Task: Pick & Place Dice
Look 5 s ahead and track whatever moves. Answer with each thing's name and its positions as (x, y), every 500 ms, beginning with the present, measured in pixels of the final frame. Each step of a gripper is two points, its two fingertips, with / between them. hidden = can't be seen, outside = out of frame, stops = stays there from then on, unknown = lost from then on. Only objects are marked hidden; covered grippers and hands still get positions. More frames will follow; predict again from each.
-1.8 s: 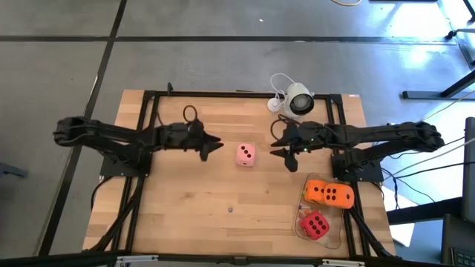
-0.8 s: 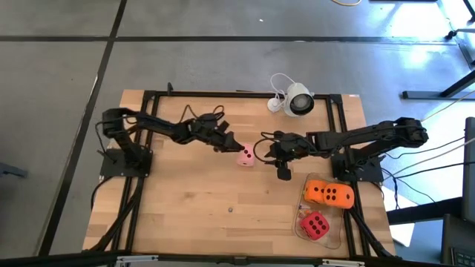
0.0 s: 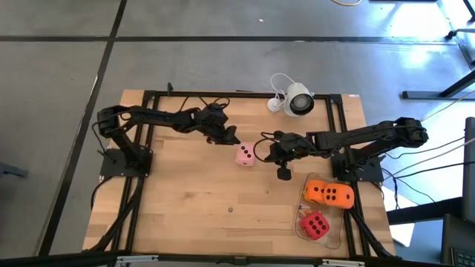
large pink die: (246, 155) (246, 155) (247, 155) (249, 156) (249, 156) (253, 159) (254, 161) (254, 165) (253, 172) (249, 187) (250, 196)
robot's left gripper: (235, 142)/(240, 142) (234, 145)/(240, 145) (233, 144)/(239, 144) (239, 152)/(244, 152) (240, 154)/(247, 154) (252, 157)/(256, 156) (252, 159)/(253, 158) (247, 155)/(248, 155) (254, 156)/(254, 156) (262, 161)/(262, 161) (259, 167)/(259, 168)
robot's right gripper: (265, 160)/(265, 160) (263, 167)/(263, 167) (259, 163)/(259, 163) (258, 162)/(258, 162) (258, 162)/(258, 162) (257, 164)/(257, 164) (257, 166)/(257, 166) (259, 170)/(259, 170) (269, 139)/(269, 139) (281, 119)/(281, 119) (281, 122)/(281, 122)

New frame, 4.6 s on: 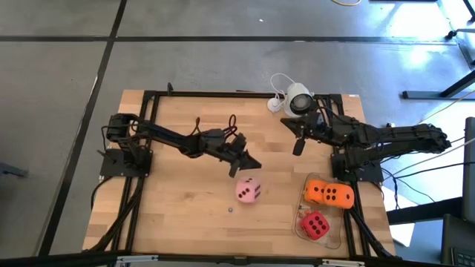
large pink die: (248, 191) (250, 197) (244, 202) (238, 205) (238, 205) (238, 205) (238, 205) (238, 205) (238, 205) (238, 204) (240, 200)
robot's left gripper: (262, 163)/(261, 164) (257, 172)/(257, 173) (255, 176)/(252, 181) (249, 181)/(244, 187) (244, 178)/(240, 187) (231, 182)/(226, 195) (230, 193)/(224, 204) (234, 208)/(227, 217) (238, 206)/(231, 214) (239, 206)/(232, 215) (240, 201)/(236, 208)
robot's right gripper: (281, 120)/(281, 120) (281, 122)/(281, 122) (281, 125)/(281, 124) (279, 128)/(280, 126) (273, 132)/(274, 131) (273, 133)/(274, 130) (272, 135)/(274, 132) (272, 137)/(274, 133) (268, 142)/(270, 138) stops

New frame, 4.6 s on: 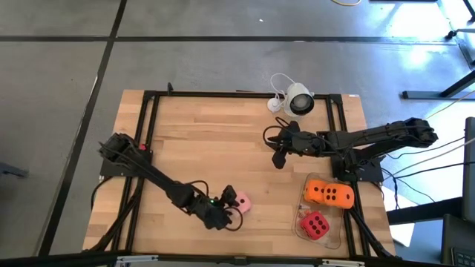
large pink die: (238, 204) (241, 199) (243, 194) (262, 193) (284, 195) (303, 199) (316, 202) stops
robot's left gripper: (239, 206)/(232, 214) (240, 200)/(237, 205) (239, 197)/(238, 199) (257, 200)/(257, 202) (275, 197)/(274, 198) (300, 203)/(299, 205) (307, 202)/(307, 204) (307, 200)/(306, 203) (307, 201)/(305, 207) (306, 201)/(305, 207) (300, 201)/(299, 207)
robot's right gripper: (266, 143)/(268, 140) (266, 143)/(268, 139) (278, 129)/(279, 124) (294, 123)/(295, 118) (292, 126)/(293, 121) (292, 132)/(292, 127) (292, 139)/(292, 134) stops

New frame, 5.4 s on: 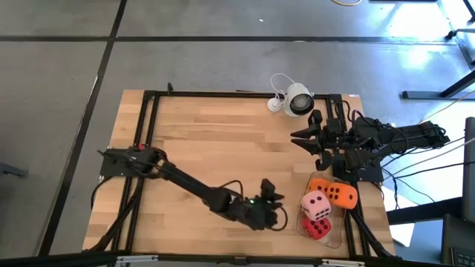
robot's left gripper: (285, 197)/(284, 203) (271, 199)/(269, 205) (270, 200)/(269, 205) (240, 180)/(239, 185) (217, 175)/(216, 181) (214, 186)/(213, 191) (219, 197)/(218, 202) (227, 213)/(225, 220) stops
robot's right gripper: (291, 141)/(291, 135) (286, 143)/(286, 137) (277, 147)/(276, 141) (278, 145)/(277, 139) (274, 143)/(274, 138) (265, 149)/(265, 144) (265, 145)/(266, 140) stops

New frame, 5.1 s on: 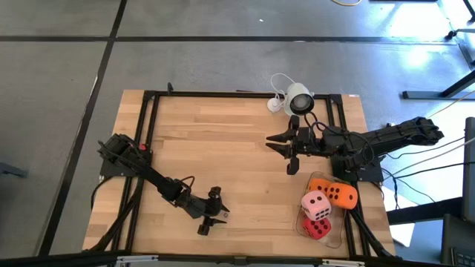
tiny gray die: (226, 215) (226, 215) (226, 215) (226, 215) (226, 215) (229, 218) (247, 214) (268, 205) (286, 210) (302, 218) (302, 219)
robot's left gripper: (230, 213)/(227, 223) (231, 210)/(229, 220) (230, 211)/(227, 221) (229, 212)/(226, 221) (229, 214)/(227, 222) (229, 219)/(228, 220) (248, 222)/(248, 223) (269, 203)/(269, 205) (287, 208)/(286, 209) (305, 219)/(304, 220) (304, 219)/(303, 222)
robot's right gripper: (266, 144)/(266, 139) (266, 145)/(266, 140) (266, 146)/(266, 141) (266, 146)/(266, 141) (266, 150)/(266, 145) (267, 150)/(267, 144) (284, 141)/(283, 135) (288, 139)/(287, 133) (287, 140)/(286, 134) stops

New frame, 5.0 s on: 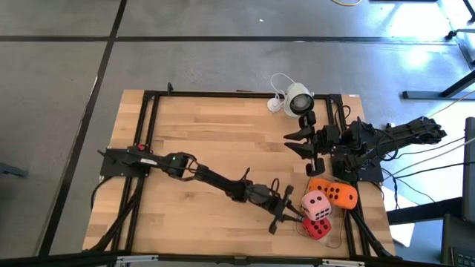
robot's left gripper: (304, 219)/(303, 223) (304, 222)/(302, 227) (304, 222)/(302, 226) (287, 207)/(286, 210) (244, 176)/(243, 178) (213, 147)/(212, 149) (202, 145)/(202, 146) (196, 147)/(196, 147) (197, 152)/(197, 152) (194, 154)/(194, 155) (187, 154)/(187, 154)
robot's right gripper: (285, 143)/(284, 137) (285, 143)/(284, 137) (285, 144)/(284, 138) (291, 150)/(289, 144) (300, 152)/(299, 146) (298, 150)/(297, 144) (311, 136)/(311, 131) (318, 137)/(317, 132) (307, 146)/(306, 141) (304, 150)/(304, 145) (304, 151)/(303, 146)

